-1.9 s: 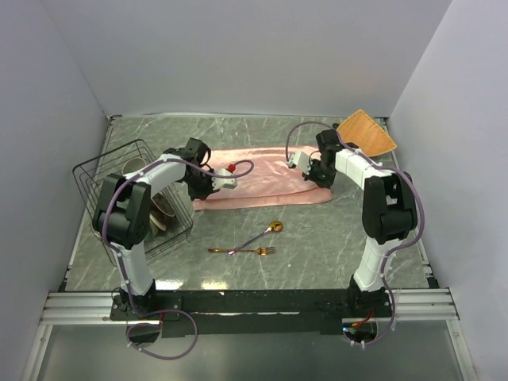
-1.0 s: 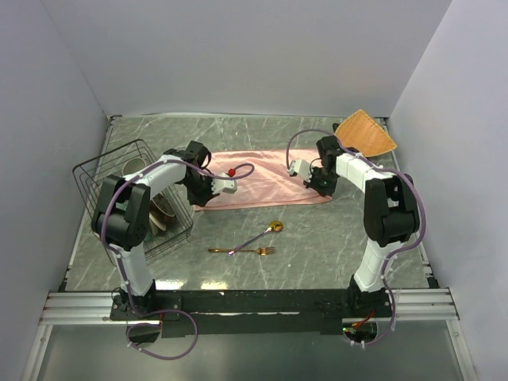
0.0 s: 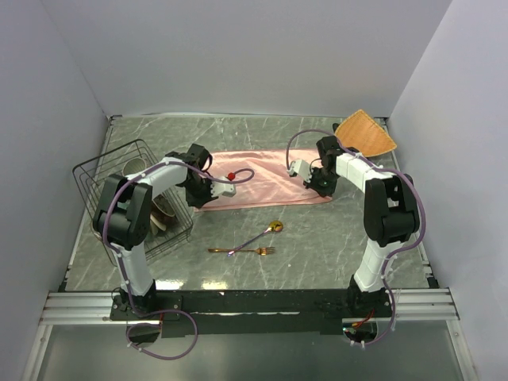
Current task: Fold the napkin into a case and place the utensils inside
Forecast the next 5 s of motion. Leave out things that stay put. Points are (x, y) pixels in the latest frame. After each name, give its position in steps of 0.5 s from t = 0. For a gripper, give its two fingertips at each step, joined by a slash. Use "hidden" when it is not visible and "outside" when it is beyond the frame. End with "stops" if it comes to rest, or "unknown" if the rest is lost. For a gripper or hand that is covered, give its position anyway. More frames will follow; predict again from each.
robot's left gripper: (201, 206)/(201, 208) (200, 210)/(200, 210) (202, 209)/(202, 211) (204, 201)/(204, 208) (203, 206)/(203, 206) (208, 190)/(210, 198) (186, 169)/(196, 169) (185, 184)/(194, 182) (188, 186)/(195, 184) (195, 185)/(197, 184) (196, 184)/(196, 184)
robot's right gripper: (322, 196)/(322, 196) (322, 195)/(322, 195) (322, 196)/(322, 196) (322, 197)/(322, 197) (321, 198)/(322, 197) (318, 183)/(322, 175) (324, 175)/(332, 171) (325, 176)/(334, 173) (323, 181)/(330, 179) (321, 186)/(328, 184) (321, 187)/(328, 185)

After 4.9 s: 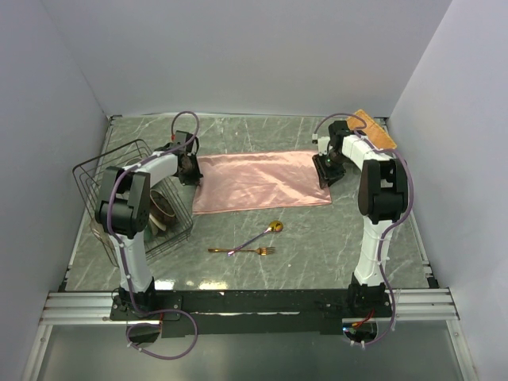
pink cloth napkin: (262, 181) (258, 182) (265, 180) (275, 179) (282, 179) stops
robot's left gripper: (199, 184)/(199, 184) (190, 181)/(190, 181) (210, 165)/(210, 165) (256, 172)/(256, 172) (281, 175)/(281, 175) (289, 174)/(293, 173) (245, 142)/(260, 138) (228, 158)/(242, 155) (211, 157)/(224, 154) (211, 160)/(223, 156) (211, 163)/(223, 160)
robot's right gripper: (321, 187)/(328, 185) (321, 187)/(328, 185) (320, 186)/(328, 183) (320, 182)/(328, 180) (324, 181)/(333, 180) (320, 177)/(328, 176) (305, 165)/(313, 167) (289, 167)/(298, 169) (263, 164)/(273, 163) (264, 178)/(273, 176) (280, 185)/(285, 183)

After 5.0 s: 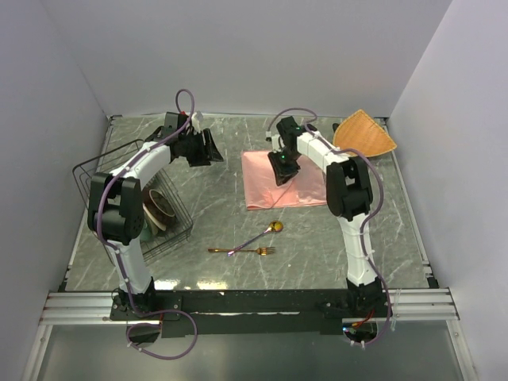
robot's right gripper: (278, 185)/(283, 183) (295, 178)/(301, 177) (287, 174)/(296, 172) (289, 174)/(297, 173) (289, 177)/(293, 176) (290, 176)/(296, 175) (292, 173)/(298, 173) (293, 172)/(299, 172) (294, 174)/(298, 173) (295, 173)/(295, 173) (300, 172)/(300, 172)

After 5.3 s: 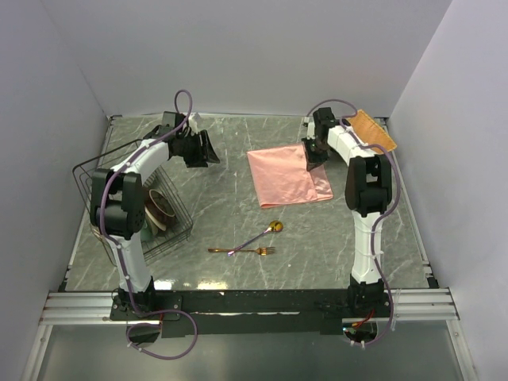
pink cloth napkin: (289, 175) (291, 175) (293, 174) (293, 173) (294, 173) (291, 174) (272, 178) (254, 176) stops
robot's left gripper: (208, 165)/(219, 161) (208, 164)/(219, 160) (208, 164)/(220, 161) (223, 167)/(236, 163) (256, 183)/(265, 179) (266, 179)/(267, 179) (238, 179)/(238, 179) (211, 158)/(231, 160) (224, 128)/(239, 128) (235, 165)/(247, 156) (235, 173)/(247, 163)
robot's right gripper: (308, 170)/(308, 170) (317, 167)/(317, 167) (323, 166)/(323, 166) (325, 166)/(325, 166) (324, 165)/(327, 165) (323, 168)/(327, 168) (316, 168)/(324, 168) (299, 141)/(314, 141) (262, 109)/(272, 112) (247, 143)/(256, 152) (260, 143)/(267, 155)

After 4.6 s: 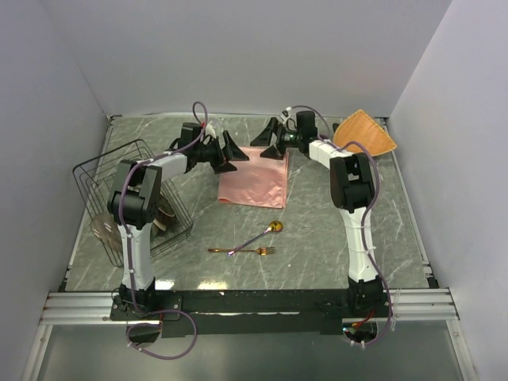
robot's left gripper: (236, 168)/(248, 159) (235, 172)/(247, 162) (198, 123)/(210, 116) (181, 137)/(194, 127) (176, 139)/(188, 130) (174, 147)/(186, 138) (170, 149)/(183, 140) (169, 149)/(182, 140) (167, 151)/(180, 142) (168, 151)/(181, 141) (171, 152)/(185, 143)
robot's right gripper: (251, 144)/(260, 154) (260, 143)/(267, 155) (225, 143)/(234, 152) (207, 178)/(219, 188) (203, 179)/(215, 189) (192, 187)/(203, 197) (192, 188)/(202, 201) (187, 172)/(197, 184) (191, 176)/(202, 187) (234, 126)/(242, 138) (244, 140)/(253, 152)

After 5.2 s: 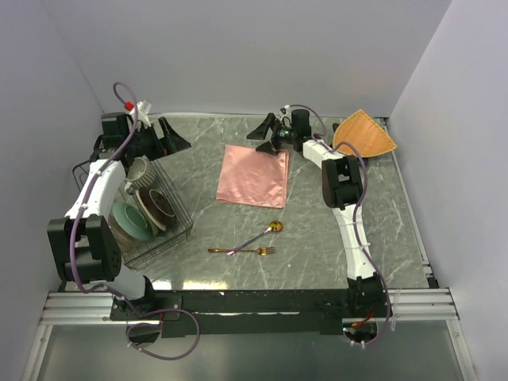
robot's left gripper: (173, 151)/(190, 145) (234, 152)/(244, 164) (271, 185)/(274, 193) (278, 196)/(278, 208) (280, 199)/(279, 209) (280, 203)/(280, 204) (277, 185)/(277, 185) (268, 171)/(268, 171) (250, 155)/(250, 155) (240, 147)/(240, 147) (235, 149)/(235, 149)
robot's right gripper: (247, 138)/(256, 149) (254, 130)/(263, 138) (276, 150)/(277, 151) (279, 158)/(281, 159) (279, 159)/(281, 160) (279, 159)/(281, 160) (279, 159)/(281, 160) (278, 158)/(281, 159) (277, 153)/(281, 155) (276, 141)/(280, 144) (271, 143)/(275, 145)

